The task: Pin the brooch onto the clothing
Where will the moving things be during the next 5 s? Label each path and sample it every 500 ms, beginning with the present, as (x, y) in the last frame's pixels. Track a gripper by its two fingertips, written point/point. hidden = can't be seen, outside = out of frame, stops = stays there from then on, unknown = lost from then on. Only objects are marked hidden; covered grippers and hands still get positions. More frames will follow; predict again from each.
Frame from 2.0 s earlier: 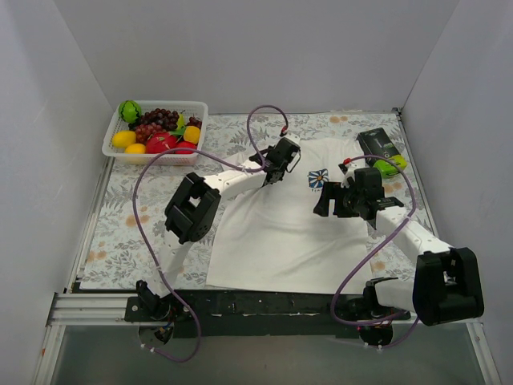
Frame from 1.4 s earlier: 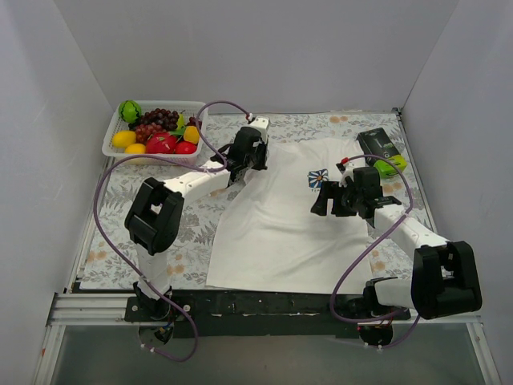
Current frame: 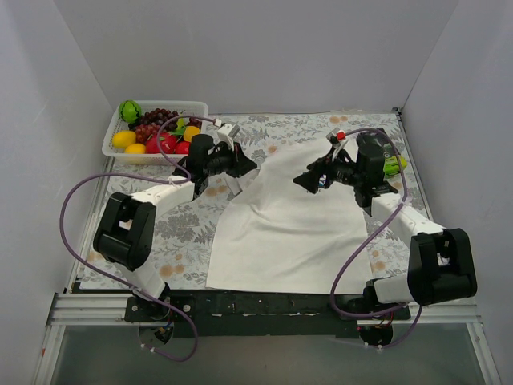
robot's left gripper: (256, 165)/(257, 165) (259, 174)/(260, 174) (257, 174)/(258, 174) (257, 176)/(258, 177) (257, 176)/(258, 177) (258, 177)/(258, 178) (258, 175)/(258, 176) (258, 175)/(258, 176) (258, 175)/(258, 176) (258, 171)/(258, 171) (258, 169)/(258, 170)
robot's right gripper: (294, 178)/(306, 167) (280, 173)/(286, 156) (275, 174)/(280, 156) (269, 177)/(271, 156) (268, 181)/(267, 163) (264, 180)/(263, 167) (263, 178)/(263, 172) (263, 178)/(263, 171) (262, 176)/(262, 168) (261, 173)/(261, 167) (260, 171)/(260, 169)

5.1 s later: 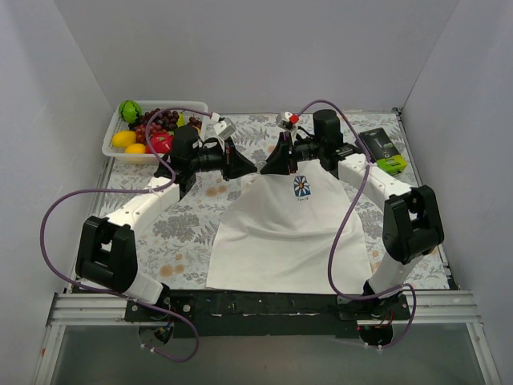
white T-shirt with flower print: (292, 229) (292, 228) (292, 228) (292, 229) (291, 229) (291, 230) (291, 230) (291, 230) (291, 229) (285, 220) (280, 211)
robot's left gripper: (258, 168)/(258, 169) (257, 166)/(258, 166) (258, 162)/(259, 163) (257, 165)/(258, 166) (257, 166)/(258, 167) (255, 167)/(255, 168) (254, 168)/(254, 169) (254, 171)/(255, 172) (247, 165)/(248, 166) (231, 147)/(232, 147) (228, 138)/(229, 138)
robot's right gripper: (259, 171)/(259, 168) (258, 168)/(259, 167) (259, 165)/(259, 163) (259, 167)/(259, 166) (259, 167)/(260, 166) (258, 167)/(258, 166) (258, 168)/(259, 162) (264, 166)/(272, 148) (267, 171)/(276, 153) (278, 188)/(293, 177) (289, 190)/(310, 187)

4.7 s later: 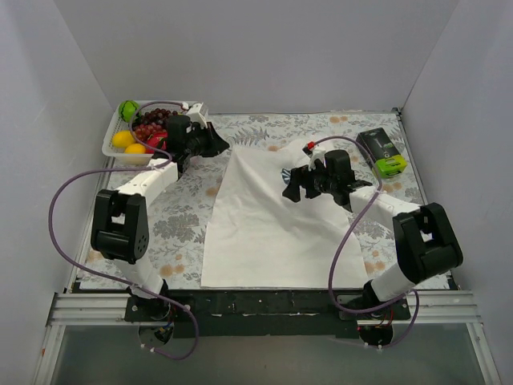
white T-shirt with flower print: (283, 217) (278, 208) (278, 200) stops
robot's left gripper: (228, 145)/(229, 145) (229, 138)/(230, 138) (220, 138)/(237, 134) (218, 145)/(238, 140) (206, 172)/(227, 165) (201, 213)/(221, 198) (192, 239)/(212, 220) (189, 258)/(210, 238) (193, 263)/(213, 244) (205, 259)/(210, 254) (207, 256)/(208, 255)
robot's right gripper: (283, 192)/(301, 185) (290, 183)/(311, 181) (292, 169)/(313, 168) (298, 174)/(320, 172) (310, 198)/(333, 198) (325, 216)/(350, 220) (336, 232)/(362, 238) (343, 241)/(367, 250) (337, 253)/(358, 262) (336, 255)/(351, 262) (341, 258)/(342, 259)

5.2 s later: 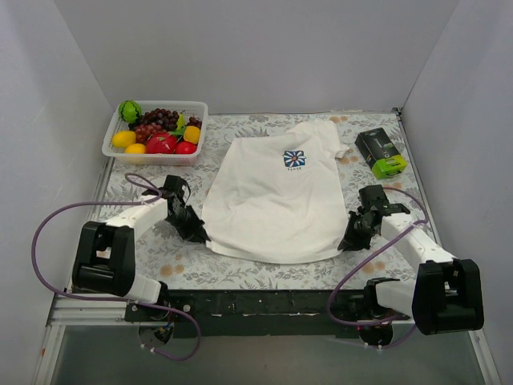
white T-shirt with flower print: (279, 195) (278, 169) (273, 138) (275, 130) (281, 135) (287, 133) (289, 111) (288, 159) (287, 148) (288, 131) (286, 137)
robot's left gripper: (208, 241)/(209, 240) (208, 166)/(209, 165) (192, 84)/(194, 83) (140, 54)/(142, 54) (170, 59)/(172, 59) (185, 55)/(187, 55) (165, 54)/(167, 54) (162, 62)/(163, 61) (186, 64)/(187, 64) (189, 62)/(190, 61) (168, 60)/(169, 59)
robot's right gripper: (340, 248)/(341, 248) (333, 181)/(334, 181) (358, 97)/(359, 97) (434, 74)/(436, 74) (407, 58)/(408, 58) (399, 52)/(400, 52) (422, 62)/(424, 62) (428, 68)/(430, 68) (396, 69)/(398, 69) (393, 67)/(395, 67) (419, 69)/(420, 68)

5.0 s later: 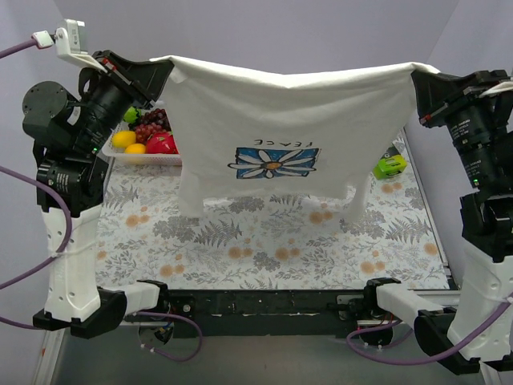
white T-shirt with flower print: (285, 135) (289, 167) (288, 144) (295, 83) (296, 103) (285, 168) (283, 181) (282, 184) (281, 192) (281, 201) (282, 211)
robot's left gripper: (168, 60)/(169, 59) (168, 63)/(170, 63) (200, 60)/(201, 59) (198, 6)/(200, 6) (199, 78)/(201, 78) (205, 172)/(206, 172) (203, 201)/(204, 200) (202, 223)/(203, 222) (203, 245)/(204, 244) (195, 264)/(210, 255) (189, 251)/(210, 242)
robot's right gripper: (419, 69)/(421, 68) (431, 72)/(432, 72) (384, 60)/(386, 60) outside (394, 89)/(395, 90) (366, 183)/(367, 183) (356, 220)/(357, 221) (359, 229)/(360, 230) (362, 242)/(363, 242) (353, 244)/(374, 253) (345, 238)/(371, 247)

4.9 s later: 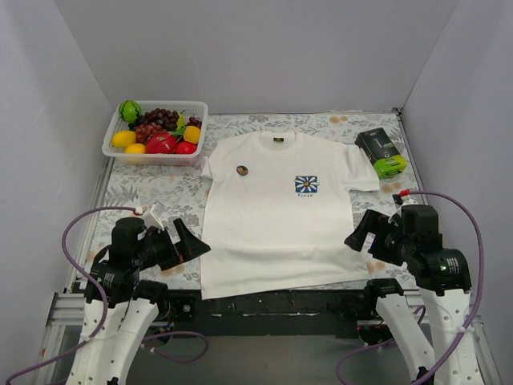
robot's left gripper: (189, 255)/(210, 246) (192, 218)/(214, 205) (223, 201)/(247, 195) (229, 207)/(254, 200) (231, 206)/(255, 199) (231, 207)/(255, 200) (231, 207)/(255, 200) (232, 207)/(255, 200) (232, 204)/(257, 199) (231, 216)/(256, 212) (234, 212)/(259, 209)
robot's right gripper: (346, 240)/(372, 249) (335, 233)/(357, 239) (307, 232)/(329, 229) (318, 264)/(318, 264) (320, 283)/(320, 283) (308, 255)/(308, 255) (312, 271)/(312, 271) (301, 255)/(301, 255) (303, 221)/(303, 221) (306, 238)/(306, 238) (303, 220)/(303, 220)

